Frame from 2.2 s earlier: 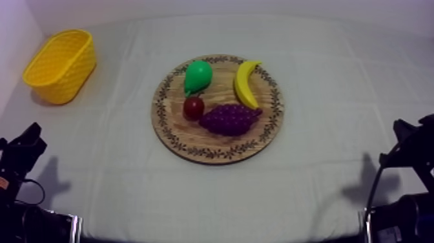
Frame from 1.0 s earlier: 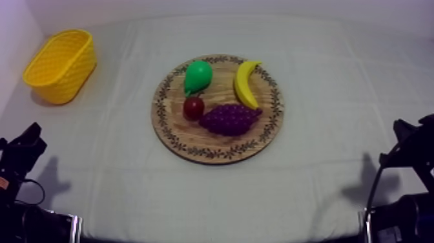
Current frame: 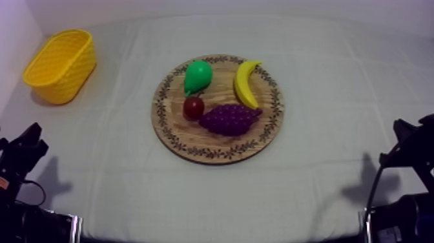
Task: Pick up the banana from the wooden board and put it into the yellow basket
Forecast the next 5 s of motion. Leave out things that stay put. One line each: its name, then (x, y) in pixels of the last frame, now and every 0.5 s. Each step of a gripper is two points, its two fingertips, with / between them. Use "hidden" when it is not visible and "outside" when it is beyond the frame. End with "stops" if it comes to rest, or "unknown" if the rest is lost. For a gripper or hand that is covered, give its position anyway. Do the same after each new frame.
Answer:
yellow banana: (245, 84) (245, 84) (245, 84) (245, 84) (245, 84) (245, 84) (245, 84) (245, 84) (245, 84) (242, 85) (212, 43)
robot's left gripper: (39, 127)/(39, 127) (34, 97)/(34, 97) (58, 45)/(58, 45) (110, 36)/(110, 36) (173, 37)/(175, 37) (216, 49)/(219, 49) (218, 53)/(253, 57) (221, 63)/(260, 69) (229, 74)/(262, 80) (232, 81)/(246, 83) (213, 45)/(228, 46)

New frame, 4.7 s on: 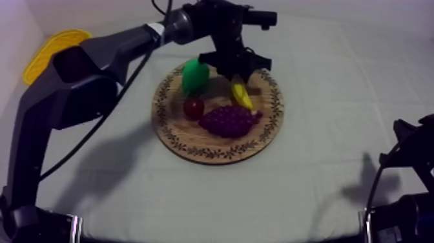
yellow banana: (239, 86) (193, 14) (103, 10) (50, 26) (47, 56) (58, 72) (59, 71) (61, 70) stops
robot's left gripper: (231, 78)/(244, 80) (180, 6)/(195, 5) outside (45, 27)/(56, 23) (37, 50)/(54, 46) (22, 47)/(49, 39) (4, 40)/(26, 34) (16, 57)/(23, 56) (33, 101)/(33, 101) (44, 131)/(44, 131) (51, 127)/(51, 127)

